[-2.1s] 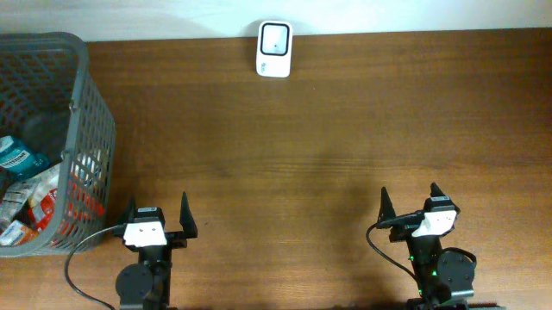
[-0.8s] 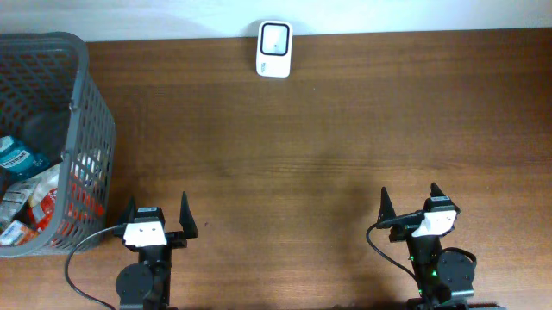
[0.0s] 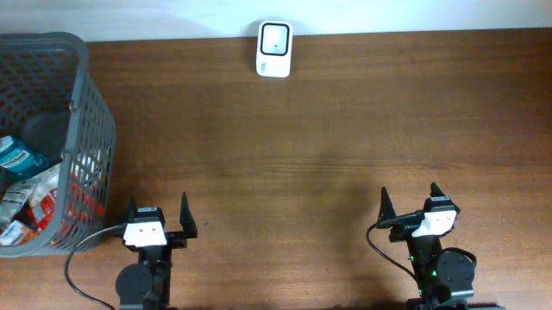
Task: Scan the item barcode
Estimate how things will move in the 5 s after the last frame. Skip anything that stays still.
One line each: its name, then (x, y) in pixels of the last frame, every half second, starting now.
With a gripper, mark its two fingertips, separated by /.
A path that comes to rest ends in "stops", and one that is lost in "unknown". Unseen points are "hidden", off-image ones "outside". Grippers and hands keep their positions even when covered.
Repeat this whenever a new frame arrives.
robot's left gripper: (134, 199)/(181, 194) (134, 199)/(181, 194) (130, 188)/(191, 201) (117, 166)/(187, 188) (188, 93)/(234, 148) (168, 83)/(218, 116) (106, 70)/(168, 75) (63, 76)/(120, 57) outside (16, 162)/(47, 122) (15, 191)/(37, 147)

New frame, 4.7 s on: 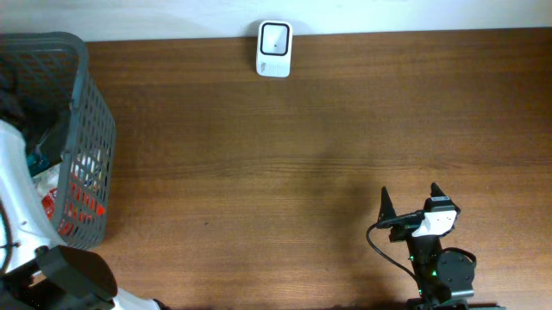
red snack packet: (65, 205) (65, 205) (65, 205) (65, 205) (66, 205) (57, 193) (56, 130) (154, 97) (249, 120) (289, 147) (297, 153)
robot's left gripper: (12, 175)/(40, 133) (27, 199)/(50, 157) (47, 212)/(70, 175) (47, 205)/(65, 176) (59, 209)/(71, 191) (53, 191)/(53, 191) (21, 122)/(21, 122) (139, 49)/(139, 49) (267, 101)/(267, 101) (301, 122)/(312, 125) (294, 124)/(322, 131)

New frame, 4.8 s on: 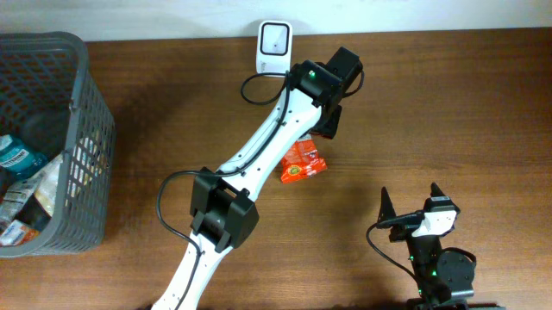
robot's left gripper: (300, 123)/(323, 129) (258, 84)/(298, 88) (140, 52)/(195, 38) (41, 70)/(96, 41) (20, 131)/(64, 95) (24, 129)/(65, 94) (5, 165)/(36, 124) (49, 180)/(73, 144) (66, 183)/(87, 150) (78, 181)/(88, 164) (87, 180)/(87, 180)

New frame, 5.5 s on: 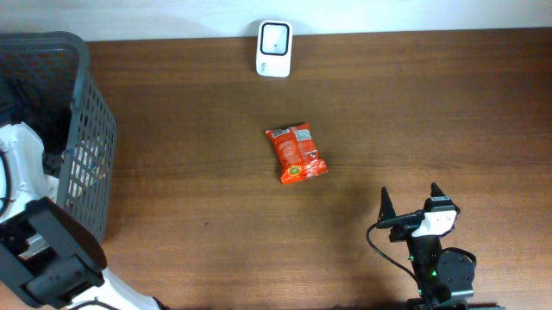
cream snack bag with blue stripe: (66, 177) (66, 178) (62, 175) (47, 139) (85, 96) (186, 96) (254, 128) (250, 148) stops
robot's left gripper: (68, 167)/(87, 130) (86, 171)/(95, 154) (90, 171)/(90, 171) (39, 124)/(39, 124) (53, 75)/(53, 75) (197, 80)/(197, 80) (259, 113)/(259, 113) (258, 126)/(282, 128) (181, 86)/(229, 79) (22, 141)/(61, 98) outside/(19, 127)

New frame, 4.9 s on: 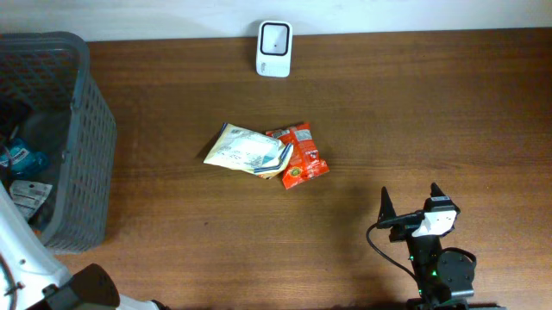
small orange and white pack: (17, 235) hidden hidden hidden hidden hidden hidden hidden (13, 110) (148, 72) (286, 110)
robot's left gripper: outside/(14, 123) outside/(27, 141) outside/(27, 156) outside/(13, 181) (5, 235)/(30, 207) (15, 238)/(31, 221) (18, 241)/(34, 226) (25, 224)/(25, 224) (4, 119)/(4, 119) (157, 66)/(157, 66) (285, 105)/(285, 105)

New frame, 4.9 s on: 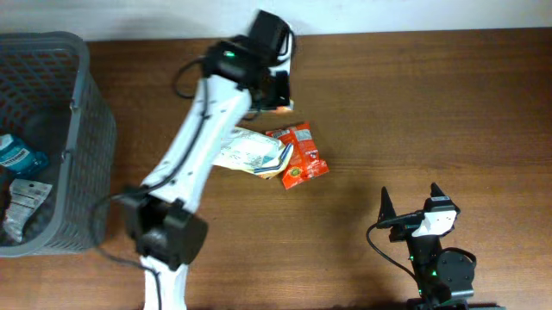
small orange and white pack: (277, 105) (323, 129) (350, 134) stops
grey-white printed pouch: (23, 208) (23, 208) (23, 208) (23, 208) (23, 208) (23, 208) (23, 208) (23, 208) (27, 181) (31, 134) (32, 87)
robot's left gripper: (268, 98)/(268, 98) (316, 122)/(321, 123) (291, 87)/(322, 94) (76, 68)/(133, 49) outside/(31, 127) (6, 215)/(43, 195) (5, 213)/(44, 199) (27, 217)/(47, 210) (40, 196)/(41, 195) (63, 134)/(64, 133) (23, 90)/(25, 90)

